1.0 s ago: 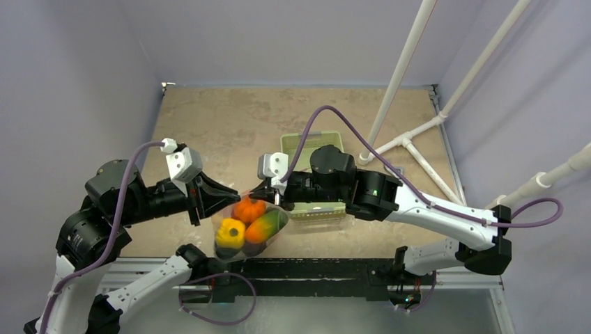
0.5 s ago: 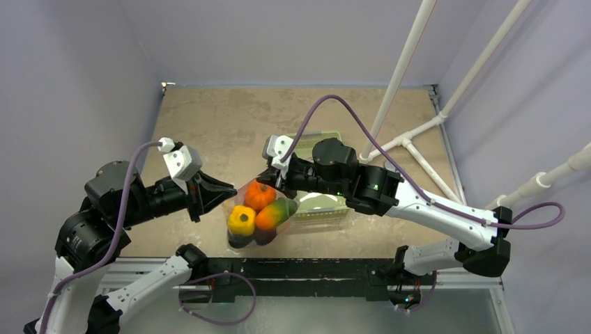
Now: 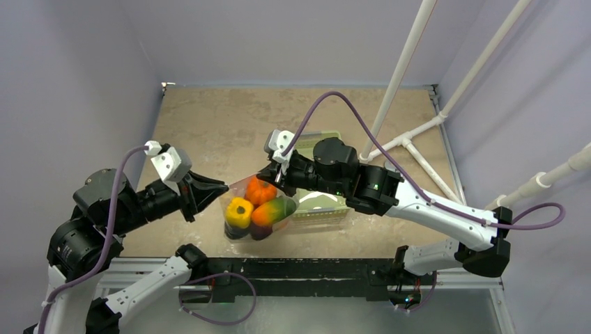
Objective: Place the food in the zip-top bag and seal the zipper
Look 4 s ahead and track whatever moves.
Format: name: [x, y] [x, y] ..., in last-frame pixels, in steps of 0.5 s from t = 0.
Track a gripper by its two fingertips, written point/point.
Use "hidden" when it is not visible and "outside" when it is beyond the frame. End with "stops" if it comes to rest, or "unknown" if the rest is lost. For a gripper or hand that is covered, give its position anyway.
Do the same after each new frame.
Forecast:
clear zip-top bag of toy food: [258, 208] [254, 179] [250, 150] [247, 127] [249, 144] [251, 162] stops
left gripper: [228, 189]/[226, 185] [224, 193]/[228, 180] [220, 197]/[229, 176] [217, 201]/[232, 172] [222, 199]/[236, 171] [227, 198]/[240, 171] [236, 195]/[229, 158] [240, 194]/[233, 159] [244, 194]/[236, 161]
right gripper: [258, 177]/[259, 173] [250, 156]/[251, 152] [242, 134]/[244, 131] [235, 119]/[237, 116] [241, 140]/[247, 128] [247, 161]/[258, 139] [280, 154]/[299, 131] [315, 157]/[338, 137] [345, 159]/[371, 142]

